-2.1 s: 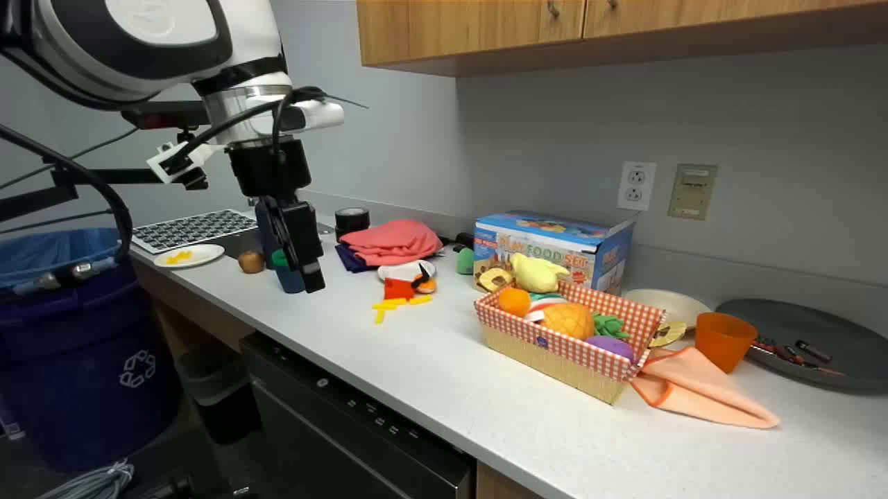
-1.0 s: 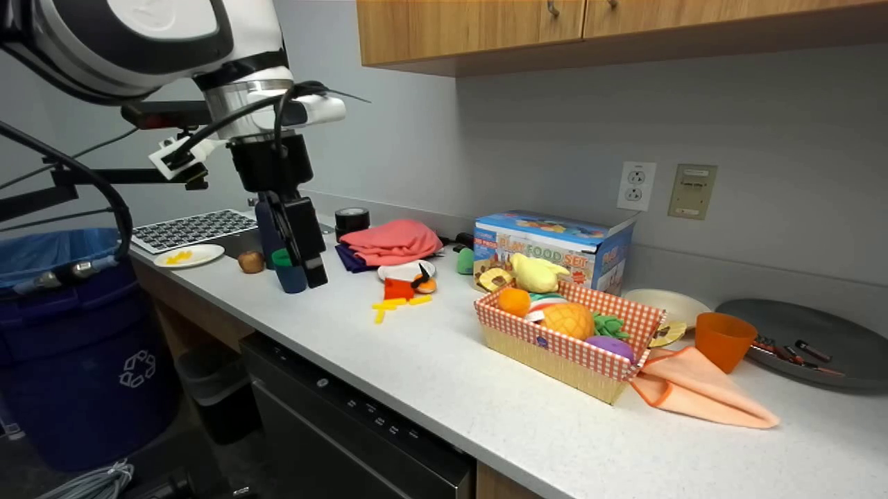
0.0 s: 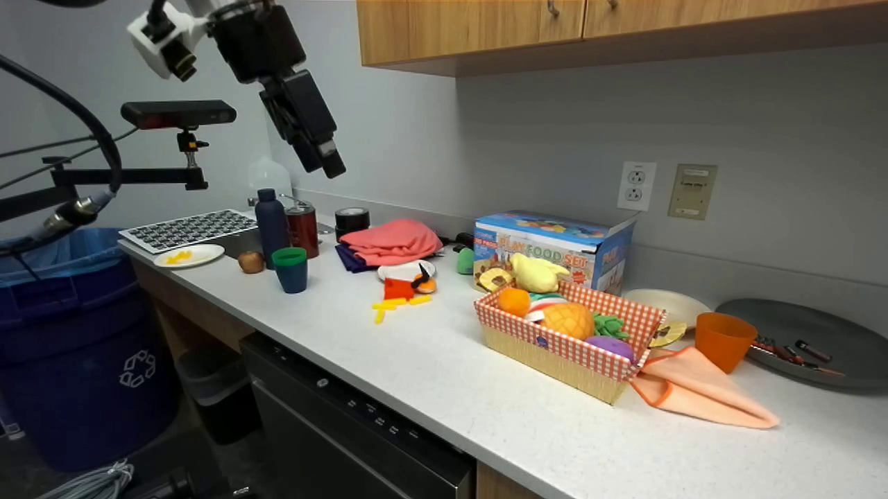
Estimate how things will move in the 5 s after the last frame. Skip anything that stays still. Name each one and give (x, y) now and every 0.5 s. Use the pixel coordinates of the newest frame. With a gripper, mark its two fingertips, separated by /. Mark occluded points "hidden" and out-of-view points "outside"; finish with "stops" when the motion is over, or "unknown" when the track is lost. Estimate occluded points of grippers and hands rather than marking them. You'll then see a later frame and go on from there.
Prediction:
wooden cabinet door: (694, 12) (694, 12) (694, 12) (694, 12) (694, 12) (694, 12) (694, 12) (694, 12) (691, 11) (683, 10) (673, 8)
black robot gripper: (336, 175)/(312, 169) (419, 72)/(393, 72) outside outside outside outside outside outside outside outside outside

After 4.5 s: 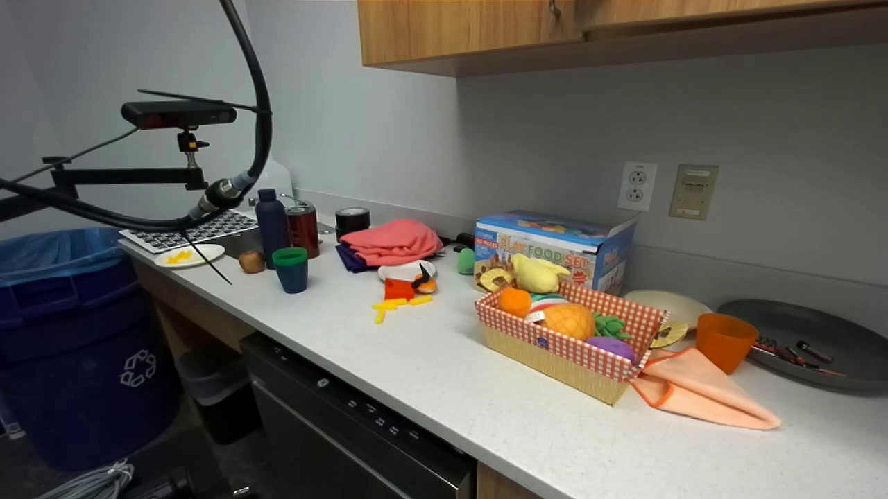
wooden cabinet door: (683, 10) (672, 8) (662, 7) (652, 6) hidden hidden hidden hidden hidden hidden hidden

